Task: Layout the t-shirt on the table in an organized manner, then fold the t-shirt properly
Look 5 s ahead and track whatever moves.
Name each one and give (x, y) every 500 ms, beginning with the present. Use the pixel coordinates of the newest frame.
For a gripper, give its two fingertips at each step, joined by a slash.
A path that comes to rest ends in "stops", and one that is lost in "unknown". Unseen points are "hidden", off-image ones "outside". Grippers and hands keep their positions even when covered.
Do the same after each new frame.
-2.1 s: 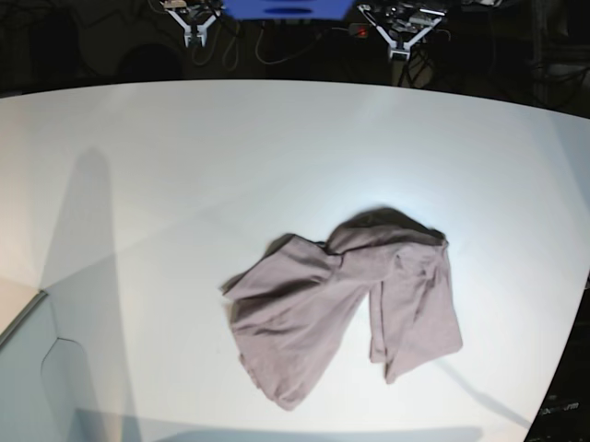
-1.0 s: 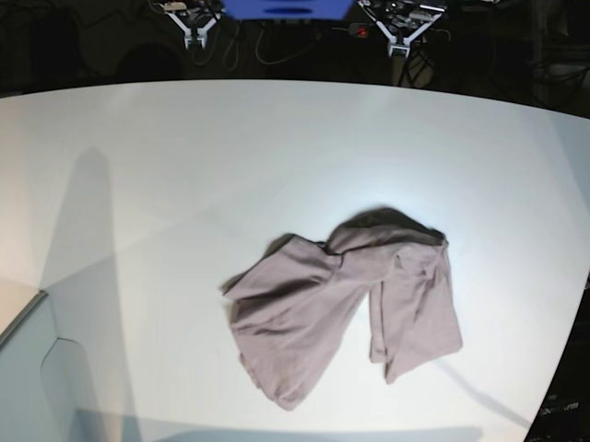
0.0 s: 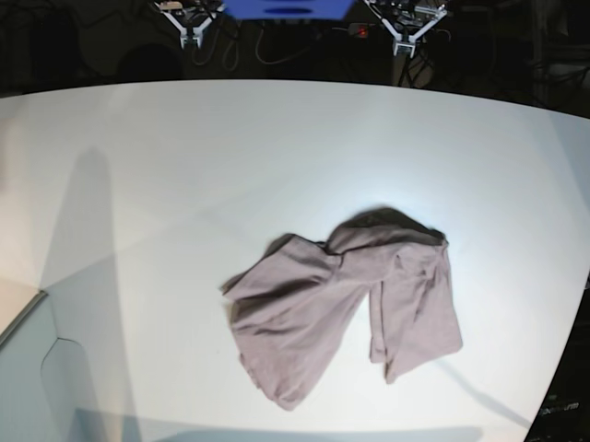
robot's left gripper: (399, 10)/(399, 10) (399, 9)/(399, 9) (399, 9)/(399, 9) (399, 12)/(399, 12) (399, 12)/(399, 12) (399, 12)/(399, 12) (401, 9)/(401, 9) (412, 36)/(412, 36) (429, 62)/(428, 62) (445, 134)/(445, 134) (480, 191)/(465, 192)
robot's right gripper: (204, 5)/(202, 5) (204, 2)/(202, 2) (204, 2)/(202, 2) (201, 2)/(200, 2) (201, 2)/(200, 2) (201, 2)/(200, 2) outside outside (176, 13)/(174, 14) (169, 71)/(167, 71) (182, 98)/(180, 98)

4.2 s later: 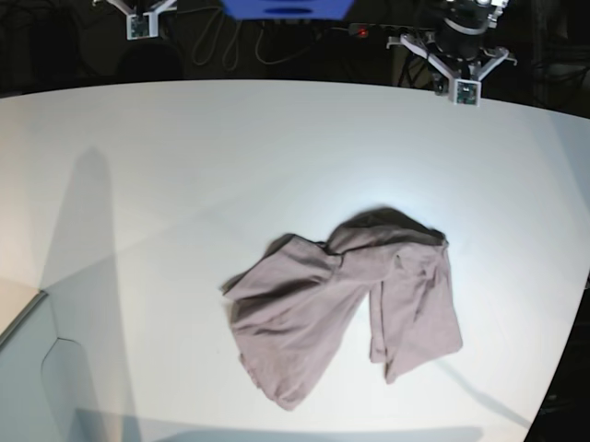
mauve t-shirt: (347, 300) (347, 300) (347, 300) (347, 300) (347, 300) (347, 300) (346, 299) (345, 299) (299, 277) (258, 255) (246, 245)
robot's left gripper: (441, 87)/(441, 87) (452, 173)/(452, 173) (499, 192)/(483, 194) (528, 191)/(504, 196) (555, 193)/(530, 201) (557, 195)/(532, 201) (556, 200)/(531, 206) (555, 201)/(530, 208) (541, 227)/(512, 235) (442, 272)/(414, 278) (367, 302)/(339, 306)
robot's right gripper: (167, 35)/(165, 35) (175, 85)/(173, 86) (190, 99)/(188, 99) (232, 145)/(231, 146) (286, 202)/(261, 212) (286, 255)/(260, 266) (298, 242)/(274, 254) (291, 250)/(287, 252) (204, 256)/(200, 257) (153, 184)/(149, 185) (155, 167)/(152, 168)

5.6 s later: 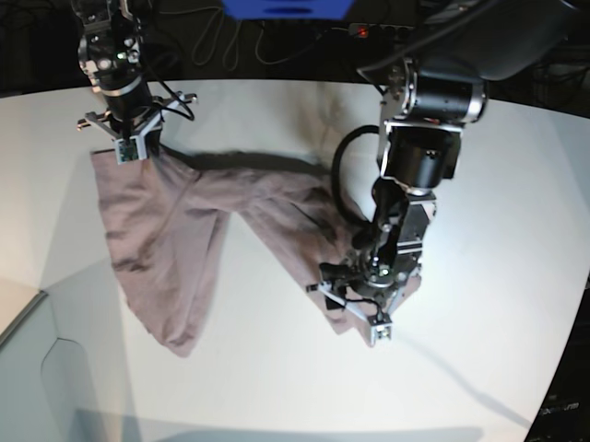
mauve t-shirt: (242, 240) (242, 240) (242, 240) (240, 242) (268, 239) (267, 235) (277, 215) (280, 213) (278, 230) (269, 233) (267, 234)
robot's left gripper: (365, 297)/(338, 301) (360, 286)/(336, 289) (344, 287)/(343, 288) (380, 309)/(378, 309) (455, 251)/(454, 252) (460, 245)/(459, 246) (520, 244)/(519, 245) (522, 267)/(521, 267) (435, 393)/(434, 394) (346, 384)/(339, 387) (408, 319)/(379, 330)
robot's right gripper: (155, 155)/(152, 155) (155, 155)/(152, 156) (155, 155)/(152, 155) (155, 156)/(152, 156) (155, 159)/(152, 159) (151, 145)/(149, 146) (111, 136)/(109, 136) (106, 139)/(104, 139) (107, 135)/(104, 135) (106, 131)/(104, 131) (107, 139)/(105, 139)

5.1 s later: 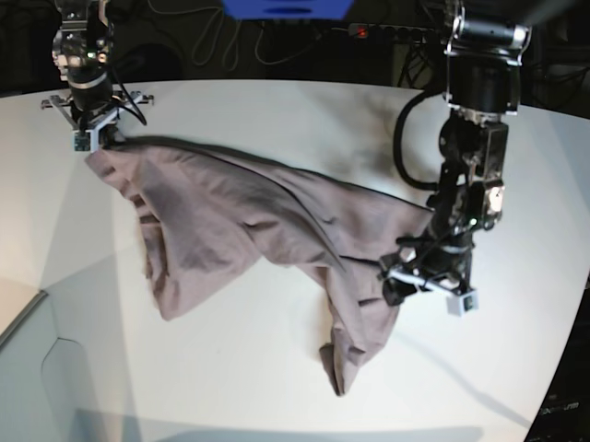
mauve t-shirt: (267, 235) (267, 234) (267, 233) (276, 225) (291, 223) (284, 263) (229, 371) (196, 406) (257, 341) (294, 283) (289, 261)
robot's left gripper: (421, 293)/(392, 303) (442, 222)/(416, 235) (425, 222)/(424, 223) (475, 206)/(474, 207) (498, 179)/(497, 180) (488, 328)/(487, 328) outside outside (490, 387)/(489, 388) (500, 224)/(499, 224) (500, 195)/(499, 195)
robot's right gripper: (107, 140)/(105, 140) (107, 141)/(104, 141) (107, 141)/(104, 141) (110, 139)/(107, 139) (135, 144)/(132, 144) (111, 274)/(108, 274) outside outside (99, 319)/(96, 320) (152, 158)/(150, 159) (155, 109)/(153, 110)

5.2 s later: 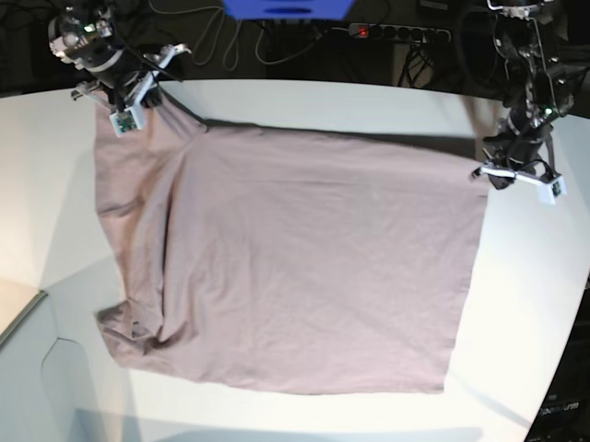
mauve t-shirt: (287, 252) (286, 250) (286, 250) (286, 251) (284, 248) (279, 245) (274, 242) stops
robot's left gripper: (499, 184)/(498, 184) (500, 182)/(499, 182) (499, 176)/(498, 177) (503, 166)/(502, 167) (501, 171)/(500, 172) (501, 178)/(500, 179) (501, 178)/(500, 179) (492, 179)/(491, 180) (493, 177)/(492, 178) stops
robot's right gripper: (158, 101)/(156, 102) (142, 112)/(121, 119) (114, 207)/(103, 208) (105, 219)/(96, 219) (98, 165)/(88, 165) (89, 140)/(79, 139) (86, 120)/(76, 119) (90, 119)/(80, 117) (80, 117)/(70, 115) (68, 138)/(58, 137) (114, 111)/(94, 110)

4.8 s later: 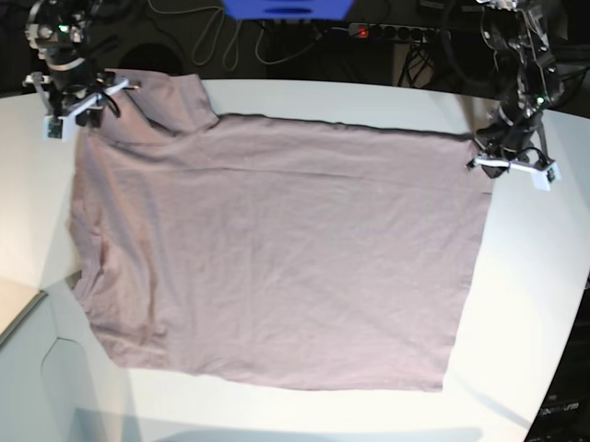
mauve t-shirt: (273, 241) (273, 241) (273, 241) (273, 241) (273, 239) (277, 233) (280, 227) (279, 242) (278, 260) (278, 271) (278, 275)
robot's left gripper: (493, 172)/(492, 173) (492, 169)/(491, 169) (493, 161)/(492, 161) (493, 160)/(492, 161) (493, 152)/(492, 153) (502, 153)/(501, 153) (518, 148)/(517, 149) (524, 187)/(523, 188) (511, 236)/(510, 237) (504, 265)/(503, 265) (493, 270)/(492, 272)
robot's right gripper: (95, 123)/(84, 122) (119, 101)/(95, 99) (142, 93)/(118, 93) (134, 105)/(111, 105) (118, 103)/(116, 103) (101, 114)/(98, 115) (118, 104)/(115, 104) (109, 152)/(106, 153) (104, 197)/(102, 197) (105, 239)/(103, 239) (119, 243)/(117, 244)

